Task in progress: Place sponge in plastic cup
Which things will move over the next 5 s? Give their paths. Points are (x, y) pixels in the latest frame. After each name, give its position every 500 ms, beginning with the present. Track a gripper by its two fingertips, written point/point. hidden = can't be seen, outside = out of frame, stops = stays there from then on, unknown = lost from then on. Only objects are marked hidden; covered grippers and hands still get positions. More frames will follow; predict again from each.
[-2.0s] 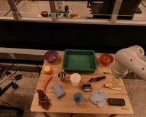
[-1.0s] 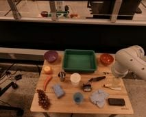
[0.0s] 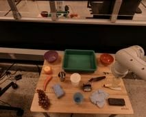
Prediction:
robot's right gripper: (114, 85)/(110, 68) (114, 85)/(110, 68) (107, 87)/(100, 70) (93, 91)/(84, 75) (76, 103)/(64, 87) (61, 105)/(49, 90) (55, 103)/(44, 89) (55, 102)/(45, 89) (55, 100)/(45, 86) (57, 100)/(47, 86) (57, 95)/(48, 83)

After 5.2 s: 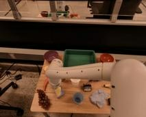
blue sponge: (59, 91) (59, 91) (59, 91) (59, 91) (58, 91) (58, 92) (58, 92) (59, 92) (58, 91) (60, 89) (68, 89)
robot's right gripper: (58, 95)/(49, 82) (59, 97)/(51, 85) (55, 97)/(46, 84) (58, 95)/(50, 82) (62, 94)/(53, 82) (60, 96)/(53, 84) (59, 94)/(55, 87) (58, 91)/(57, 90) (57, 90)/(57, 89) (57, 86)/(57, 85) (66, 83)/(65, 82)

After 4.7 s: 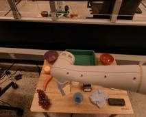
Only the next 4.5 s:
blue sponge: (62, 88) (72, 90) (78, 92) (79, 95) (77, 97) stops
robot's right gripper: (60, 84)/(60, 83) (70, 85)/(69, 84) (79, 87)/(78, 86) (78, 91)/(78, 90) (76, 93)/(75, 92) (77, 93)/(76, 92) (77, 93)/(77, 92) (78, 96)/(76, 90) (81, 100)/(74, 86) (81, 101)/(74, 85)

